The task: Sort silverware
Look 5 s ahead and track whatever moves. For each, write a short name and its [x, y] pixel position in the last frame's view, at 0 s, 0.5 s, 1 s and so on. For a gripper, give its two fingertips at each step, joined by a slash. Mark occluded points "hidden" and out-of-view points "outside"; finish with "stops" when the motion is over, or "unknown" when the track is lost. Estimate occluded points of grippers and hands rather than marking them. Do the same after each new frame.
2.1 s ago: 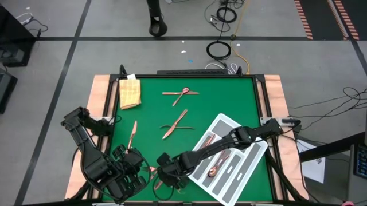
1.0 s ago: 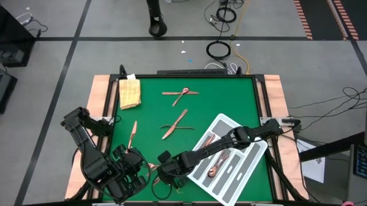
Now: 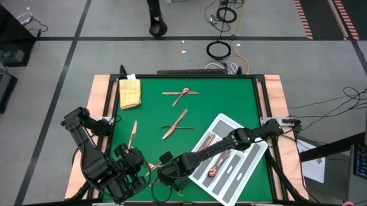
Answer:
robot's right gripper: [170, 174]/[169, 172] [168, 175]/[164, 170] [168, 175]/[165, 170] [172, 173]/[169, 168] [173, 170]/[171, 168] [171, 168]/[171, 168] [170, 168]/[170, 168] [169, 164]/[169, 164] [169, 163]/[169, 163] [178, 153]/[178, 153] [196, 156]/[196, 156]

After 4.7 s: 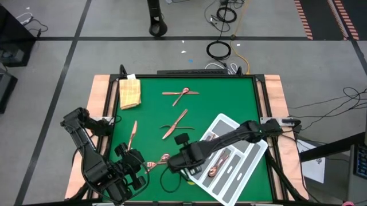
copper table knife: hidden hidden [216, 155] [214, 157] [209, 161] stops
robot's left gripper: [143, 161]/[143, 161] [143, 161]/[143, 161] [144, 160]/[144, 160] [146, 157]/[146, 157] [148, 154]/[148, 154] [149, 154]/[149, 155] [154, 146]/[155, 146] [155, 144]/[155, 145] [155, 144]/[155, 145] [155, 144]/[155, 144] [175, 124]/[175, 125]
robot's right gripper: [185, 152]/[185, 152] [204, 158]/[204, 158] [216, 153]/[216, 153] [210, 160]/[210, 160] [212, 159]/[212, 159] [214, 161]/[212, 157] [221, 141]/[221, 136] [225, 144]/[225, 142] [218, 149]/[218, 148] [215, 140]/[215, 140] [227, 139]/[228, 135]

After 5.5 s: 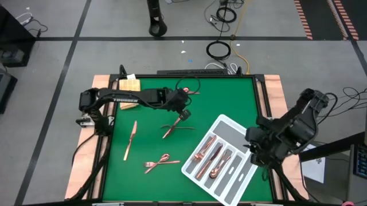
copper table knife: [175, 124] [175, 124] [175, 124] [175, 124] [175, 124] [175, 125] [187, 118] [193, 137] [201, 148] [205, 155] [207, 157]
robot's left gripper: [185, 105]/[186, 106] [182, 109]/[182, 110] [186, 114]/[188, 117] [179, 112]/[182, 115] [176, 119]/[179, 122] [177, 121]/[178, 122] [191, 118]/[191, 119] [197, 145]/[196, 145] [208, 151]/[207, 150] [206, 163]/[206, 162] [206, 166]/[205, 165]
robot's right gripper: [244, 145]/[245, 139] [246, 148]/[247, 142] [249, 153]/[250, 146] [251, 158]/[252, 151] [248, 156]/[250, 149] [248, 156]/[250, 150] [250, 157]/[251, 151] [250, 157]/[252, 151] [246, 153]/[248, 147] stops

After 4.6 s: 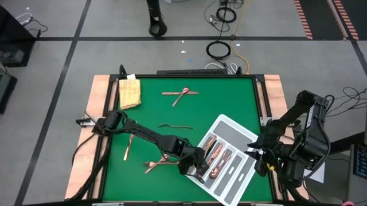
copper spoon: [181, 96] [181, 96] [181, 96] [181, 96] [181, 96] [181, 96] [181, 96] [182, 97] [184, 98] [192, 101] [203, 106]
robot's left gripper: [205, 164]/[205, 163] [206, 167]/[205, 165] [214, 163]/[212, 162] [185, 94]/[186, 98] [180, 83]/[182, 85] [183, 90]/[185, 92] [182, 91]/[185, 92] [181, 96]/[182, 97] [182, 100]/[182, 100] [187, 95]/[187, 95] [202, 88]/[202, 88]
robot's right gripper: [245, 152]/[247, 146] [245, 152]/[247, 146] [245, 152]/[247, 146] [243, 149]/[245, 143] [241, 146]/[244, 140] [241, 146]/[244, 140] [241, 146]/[244, 140] [241, 146]/[244, 141] [241, 146]/[244, 141] [240, 146]/[243, 140] [237, 137]/[240, 132]

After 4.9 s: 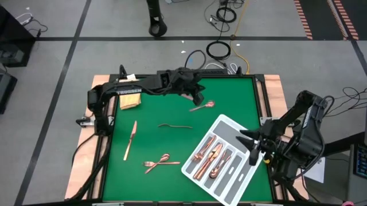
copper spoon: [203, 106] [203, 106] [203, 106] [203, 106] [203, 106] [203, 106] [203, 106] [203, 106] [204, 106] [205, 103] [223, 122]
robot's left gripper: [205, 86]/[205, 86] [188, 99]/[189, 100] [167, 89]/[167, 90] [155, 94]/[156, 96] [152, 92]/[153, 93] [151, 90]/[151, 91] [151, 90]/[151, 91] [151, 89]/[151, 91] [151, 89]/[151, 91] [151, 92]/[152, 93] [154, 98]/[154, 99]
robot's right gripper: [237, 136]/[240, 131] [231, 121]/[237, 118] [221, 98]/[227, 96] [219, 109]/[222, 103] [204, 108]/[204, 102] [200, 110]/[200, 104] [200, 109]/[200, 103] [201, 109]/[202, 106] [201, 106]/[201, 106] [201, 101]/[201, 101] [226, 119]/[226, 119]

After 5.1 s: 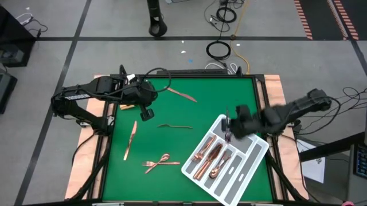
copper spoon: [228, 127] [216, 158] [217, 163] [219, 164] stops
robot's left gripper: [155, 98]/[155, 99] [156, 97]/[157, 99] [157, 100]/[157, 102] [157, 102]/[157, 103] [157, 102]/[157, 103] [154, 102]/[154, 103] [133, 97]/[133, 98] [123, 108]/[123, 109] [122, 105]/[123, 106] stops
robot's right gripper: [226, 126]/[226, 126] [213, 152]/[213, 152] [228, 163]/[228, 163] [220, 162]/[220, 162] [220, 161]/[220, 161] [213, 161]/[220, 163] [193, 125]/[199, 121] [173, 154]/[175, 147] [161, 164]/[162, 157] [158, 166]/[158, 159] [159, 167]/[160, 160]

